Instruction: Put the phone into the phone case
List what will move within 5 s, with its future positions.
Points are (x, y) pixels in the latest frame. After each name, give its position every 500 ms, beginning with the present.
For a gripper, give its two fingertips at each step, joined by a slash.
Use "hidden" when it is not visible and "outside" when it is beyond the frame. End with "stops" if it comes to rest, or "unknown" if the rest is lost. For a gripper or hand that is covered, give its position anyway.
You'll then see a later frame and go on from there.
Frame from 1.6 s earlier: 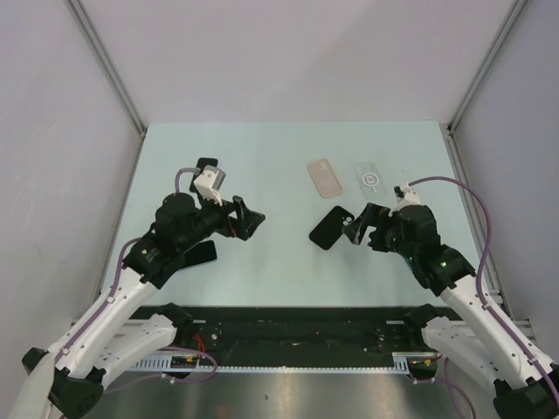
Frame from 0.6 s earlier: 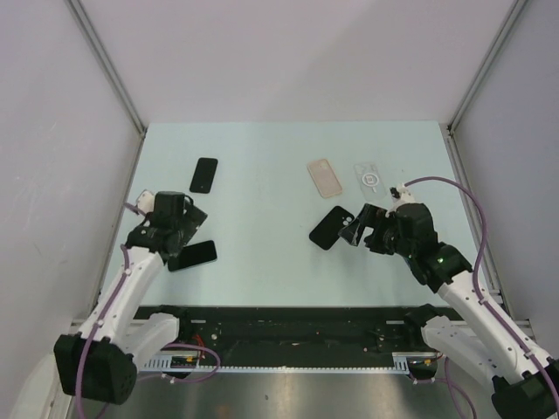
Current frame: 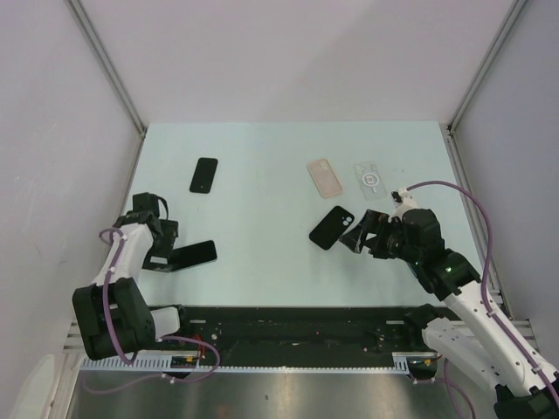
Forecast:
black phone: (192, 256) (192, 256) (193, 256) (201, 255) (226, 252) (236, 252) (246, 253) (252, 255) (257, 257) (260, 259) (265, 258)
black phone case: (331, 227) (331, 227) (331, 227) (331, 227) (331, 227) (331, 227) (330, 228) (325, 243) (323, 259) stops
robot's left gripper: (169, 267)/(174, 239) (173, 273)/(177, 246) (175, 275)/(178, 249) (181, 263)/(191, 243) (212, 249)/(232, 239) (228, 244)/(247, 237) (236, 243)/(254, 238) (243, 245)/(261, 240) (249, 247)/(266, 242) stops
robot's right gripper: (341, 238)/(364, 242) (341, 239)/(364, 243) (342, 242)/(365, 246) (350, 240)/(374, 248) (350, 234)/(374, 247) (338, 227)/(354, 236) (336, 231)/(342, 233) (340, 245)/(340, 245) (325, 253)/(334, 252) (277, 249)/(287, 249) (266, 263)/(269, 263)

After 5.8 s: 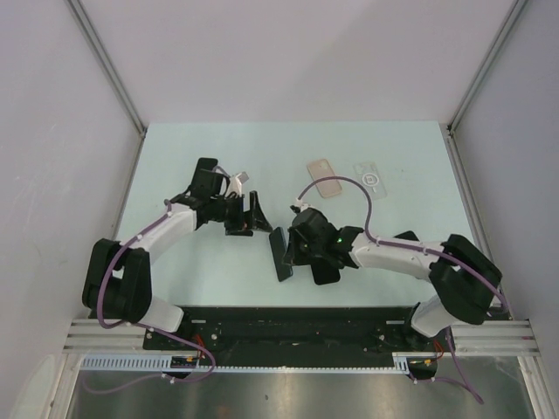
black phone: (281, 254) (307, 254) (332, 255) (327, 256) (322, 256) (321, 257) (322, 258) (323, 259) (321, 261) (320, 262) (316, 264)
robot's left gripper: (254, 234)/(272, 230) (281, 241)/(281, 241) (298, 263)/(298, 263) (304, 259)/(304, 259) (308, 263)/(308, 263) (307, 263)/(307, 263) (299, 262)/(312, 262) (303, 256)/(317, 256) (310, 257)/(321, 257) (305, 260)/(312, 260) (304, 260)/(308, 260)
robot's right gripper: (285, 261)/(285, 261) (335, 252)/(335, 252) (337, 261)/(337, 261) (330, 263)/(330, 263) (325, 263)/(325, 263) (324, 263)/(325, 263) (331, 258)/(341, 262) (330, 259)/(344, 263) (321, 254)/(336, 258) (321, 253)/(332, 259) (320, 253)/(328, 261)

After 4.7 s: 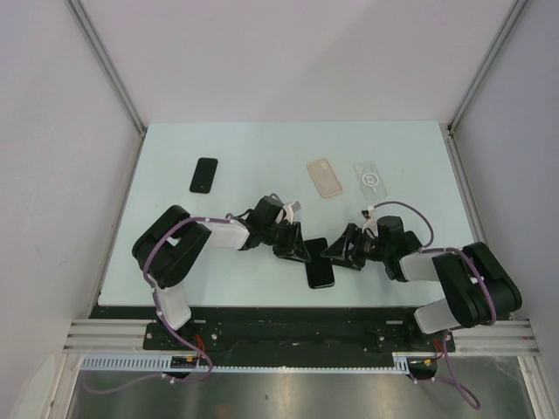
robot's left gripper: (305, 261)/(311, 260) (304, 260)/(306, 260) (303, 258)/(303, 258) (302, 259)/(302, 259) (302, 259)/(302, 259) (301, 259)/(301, 259) (301, 259)/(301, 259) (300, 260)/(300, 260) (299, 265)/(301, 264) stops
robot's right gripper: (321, 253)/(330, 260) (321, 253)/(327, 263) (321, 256)/(324, 265) (323, 254)/(326, 263) (323, 243)/(334, 251) (308, 253)/(321, 261) (311, 257)/(322, 263) (318, 261)/(319, 262) (314, 259)/(318, 261) (316, 260)/(316, 260) (311, 259)/(317, 264)

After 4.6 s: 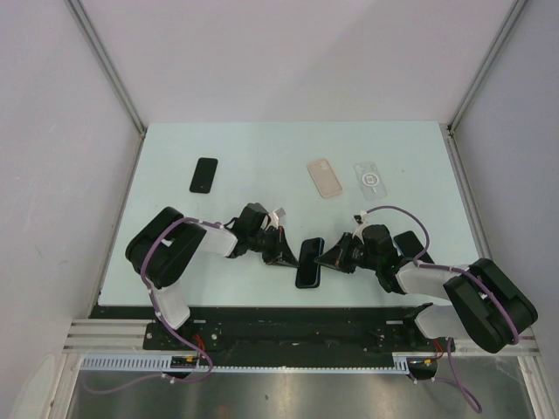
black phone: (310, 263) (309, 263) (311, 264) (312, 263) (308, 255) (305, 249) (307, 249) (308, 249) (307, 255) (306, 264) (305, 265)
black phone case: (310, 264) (309, 264) (311, 265) (312, 264) (308, 255) (305, 249) (307, 249) (308, 249) (307, 255) (306, 264) (305, 265)
robot's left gripper: (299, 265)/(299, 265) (299, 266)/(299, 266) (299, 266)/(299, 266) (299, 266)/(300, 266) (290, 256)/(300, 254) (298, 252)/(299, 252) (303, 252)/(303, 252) (301, 250)/(301, 250) (301, 253)/(301, 253) (301, 264)/(301, 264) (301, 264)/(301, 264)
robot's right gripper: (317, 261)/(317, 261) (311, 262)/(315, 264) (313, 264)/(318, 267) (317, 270)/(317, 270) (316, 257)/(316, 257) (312, 257)/(313, 257) (310, 260)/(312, 261) (315, 267)/(315, 267) (311, 271)/(311, 271) (314, 250)/(319, 250) (318, 244)/(318, 244)

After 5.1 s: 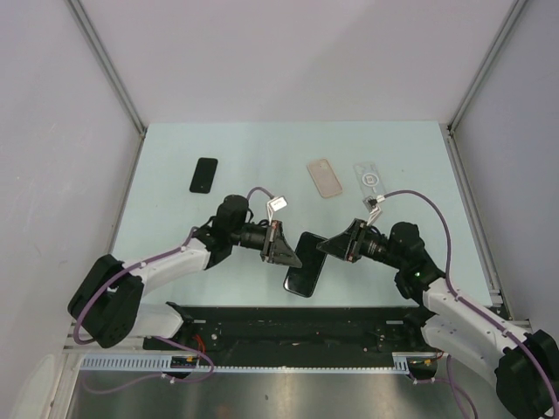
black phone: (306, 264) (306, 263) (300, 254) (291, 242) (282, 235) (277, 237) stops
black phone case: (306, 264) (306, 263) (300, 254) (291, 242) (282, 235) (277, 237) stops
robot's left gripper: (301, 263)/(301, 263) (301, 264)/(301, 264) (302, 253)/(302, 253) (292, 244)/(292, 244) (279, 234)/(279, 234) (259, 237)/(278, 229) (247, 223)/(269, 222) (247, 230)/(268, 231) stops
robot's right gripper: (317, 245)/(319, 245) (315, 249)/(320, 249) (314, 260)/(314, 260) (319, 254)/(330, 257) (329, 253)/(345, 257) (340, 242)/(361, 250) (366, 225)/(396, 227) (393, 236)/(419, 235) (385, 232)/(413, 228) (338, 184)/(357, 183) (337, 183)/(347, 182)

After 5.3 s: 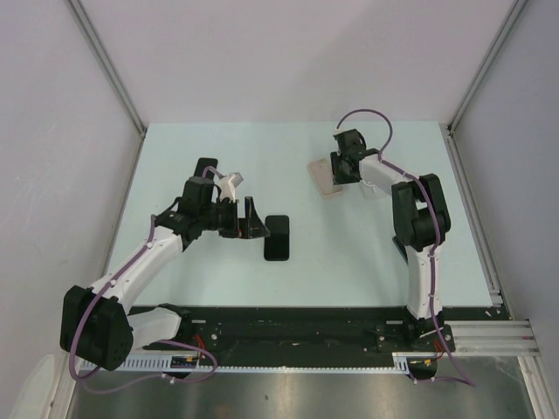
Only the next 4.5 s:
pink phone case: (325, 178) (325, 184) (325, 204) (319, 236) stops
teal-edged black phone: (415, 254) (415, 254) (415, 254) (415, 254) (415, 254) (415, 254) (415, 254) (417, 255) (406, 251) (383, 250)
robot's right gripper: (338, 183)/(346, 182) (340, 184)/(340, 184) (341, 210)/(341, 210) (333, 245)/(333, 245) (342, 237)/(361, 234) (375, 237)/(402, 229) (392, 243)/(419, 238) (398, 243)/(423, 240) (394, 241)/(415, 238) (357, 247)/(371, 235)

